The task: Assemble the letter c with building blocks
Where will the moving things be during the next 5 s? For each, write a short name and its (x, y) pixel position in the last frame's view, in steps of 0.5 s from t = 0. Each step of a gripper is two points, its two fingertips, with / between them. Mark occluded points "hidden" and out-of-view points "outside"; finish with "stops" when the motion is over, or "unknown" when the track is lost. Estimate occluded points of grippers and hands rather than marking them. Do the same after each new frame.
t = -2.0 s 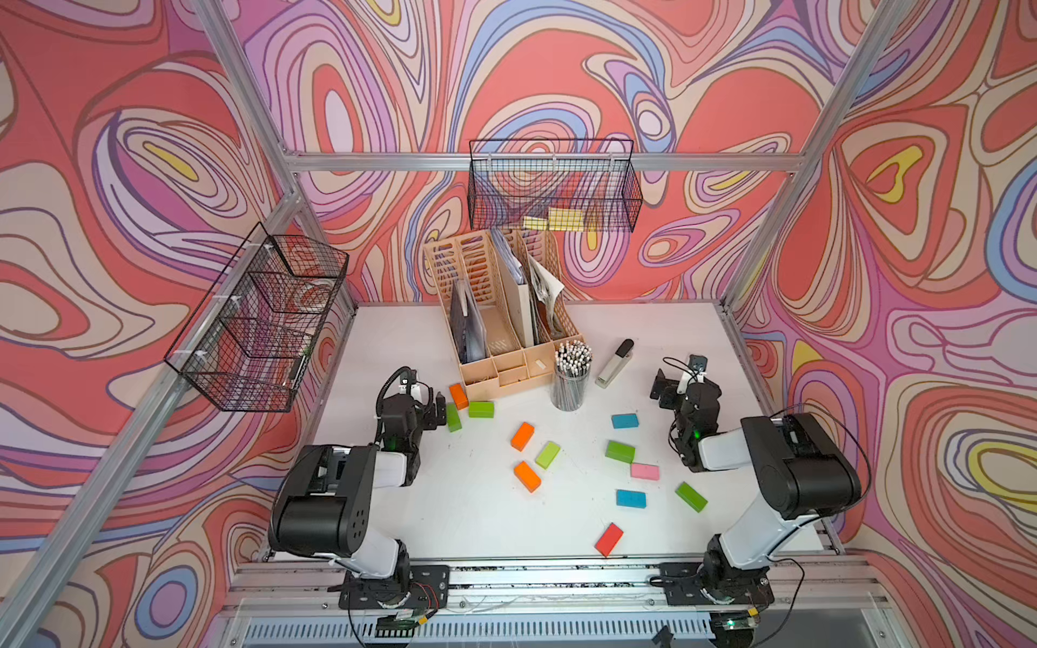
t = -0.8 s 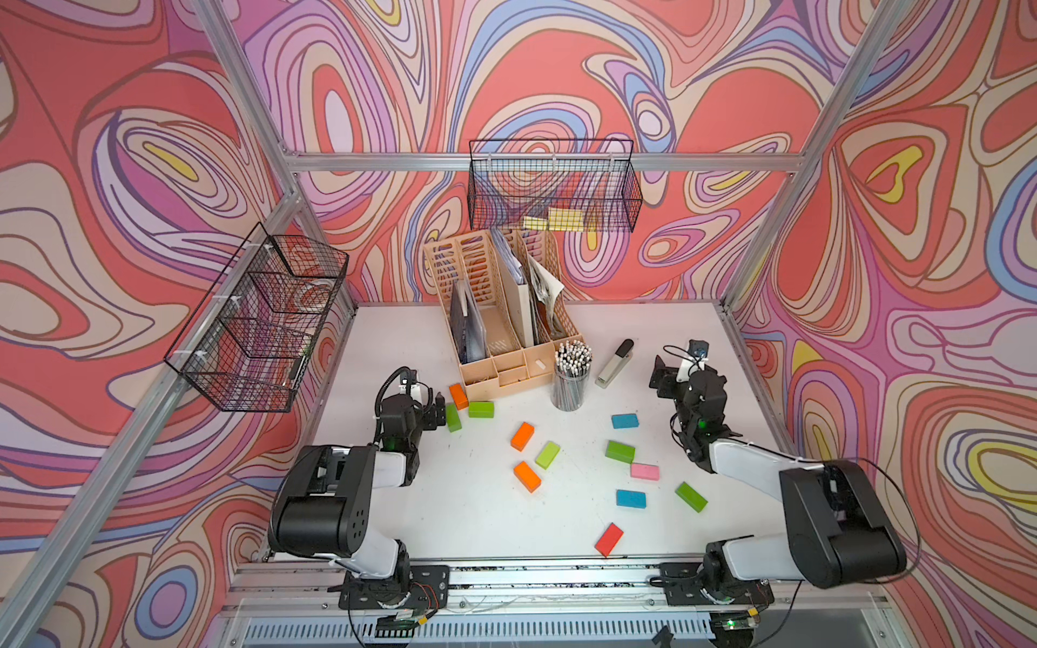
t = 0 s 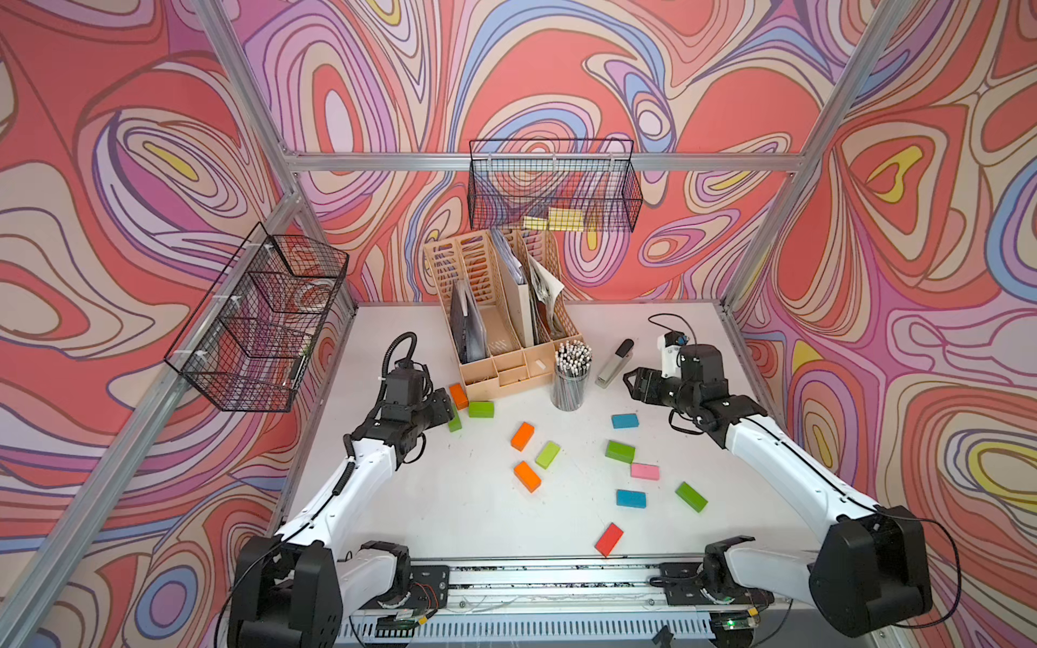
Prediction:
green block: (452, 416) hidden hidden (452, 416) (452, 418) (451, 422) (456, 439) (461, 453) stops
robot's left gripper: (423, 408)/(449, 398) (436, 426)/(458, 419) (440, 421)/(462, 414) (443, 415)/(461, 410) (444, 417)/(460, 412) (447, 422)/(459, 419) (453, 444)/(465, 442) (458, 454)/(471, 453) (458, 455)/(476, 454) (454, 438)/(479, 437) (459, 418)/(490, 417)
robot's right gripper: (624, 377)/(648, 381) (609, 400)/(633, 403) (605, 405)/(630, 409) (605, 405)/(628, 409) (604, 404)/(628, 409) (600, 406)/(622, 410) (591, 406)/(611, 409) stops

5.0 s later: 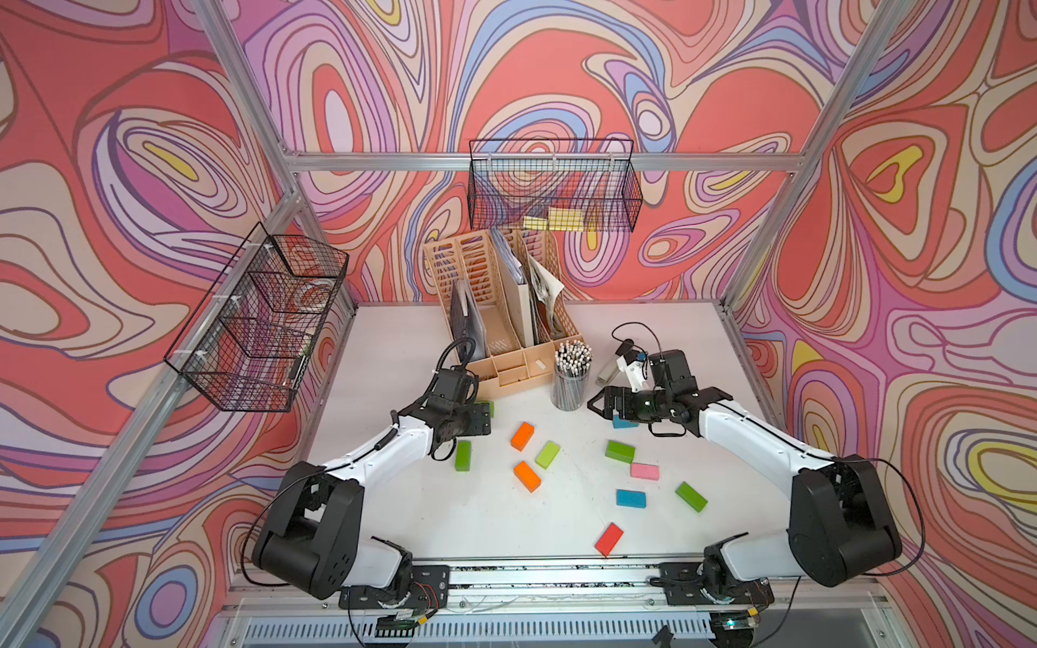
green block: (481, 408) (481, 408) hidden hidden hidden hidden hidden (460, 411) (463, 413) (463, 417) (465, 424)
robot's left gripper: (458, 419)/(489, 417) (463, 413)/(497, 412) (472, 406)/(501, 405) (473, 407)/(497, 407) (474, 408)/(498, 409) (468, 410)/(493, 414) (471, 409)/(492, 423) (456, 395)/(470, 416) (463, 400)/(470, 423) (465, 403)/(468, 427) (467, 408)/(469, 432)

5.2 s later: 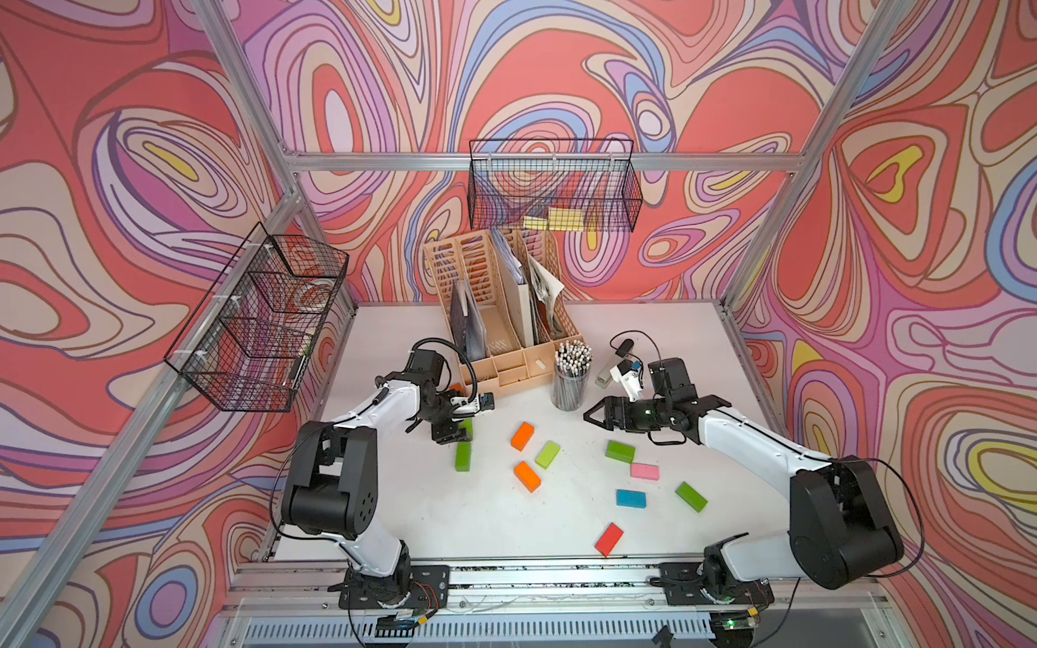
robot's left gripper: (468, 415)/(470, 439) (469, 422)/(471, 445) (469, 424)/(471, 447) (470, 422)/(471, 447) (471, 415)/(475, 439) (471, 422)/(486, 434) (444, 439)/(467, 440) (450, 463)/(472, 463) (454, 470)/(474, 470) (467, 466)/(480, 467) (466, 465)/(479, 465)

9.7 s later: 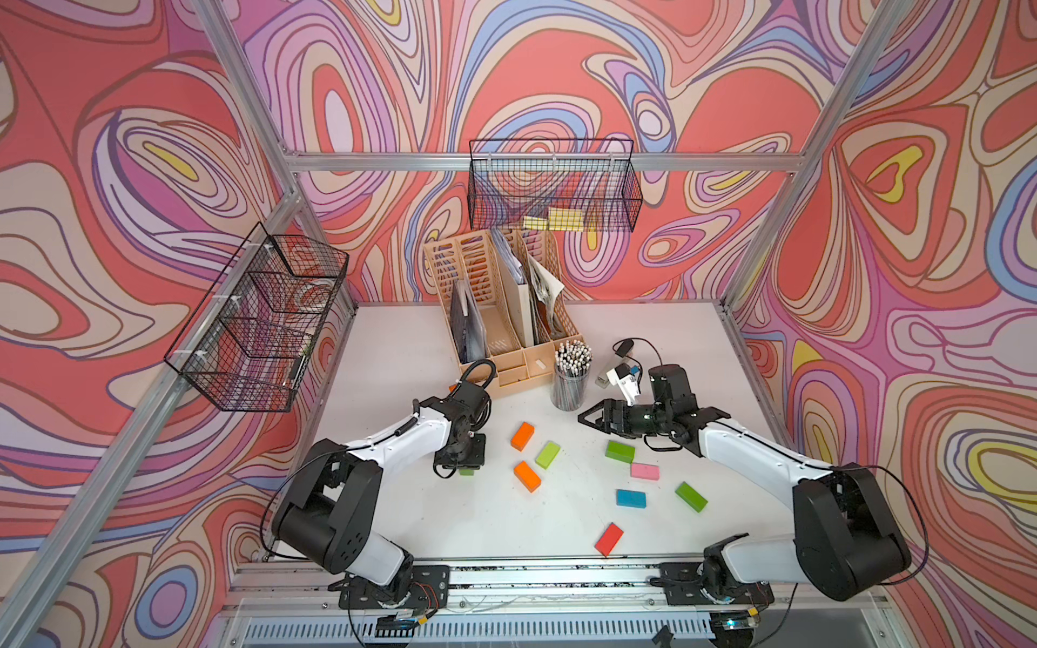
robot's left gripper: (461, 463)/(476, 463) (454, 453)/(480, 453) (437, 425)/(462, 420) (438, 415)/(461, 406) (442, 410)/(463, 399) (444, 406)/(464, 394) (446, 400)/(464, 389) (435, 401)/(453, 390) stops

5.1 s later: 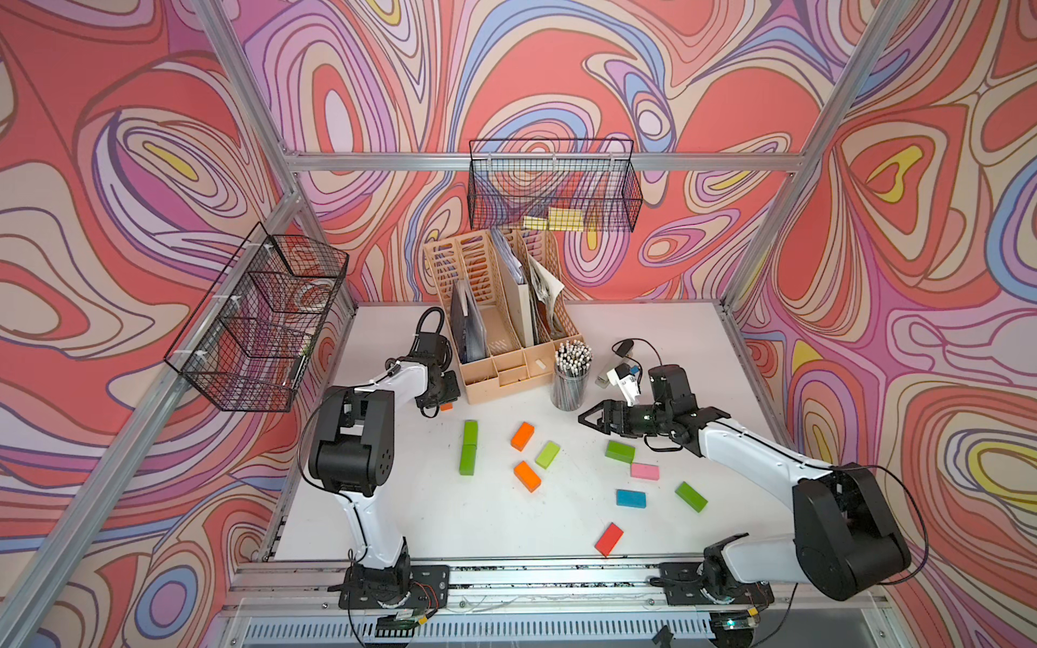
orange block: (446, 399) hidden (472, 384) (491, 402) (491, 410) (487, 411) (484, 412) stops
robot's left gripper: (440, 399)/(452, 395) (447, 389)/(459, 387) (469, 388)/(480, 391) (489, 402)/(495, 413) (493, 402)/(494, 415) (490, 399)/(490, 411) (485, 404)/(484, 416) (485, 406)/(484, 418) (484, 409)/(483, 422) (485, 407)/(484, 423) (490, 397)/(495, 411)

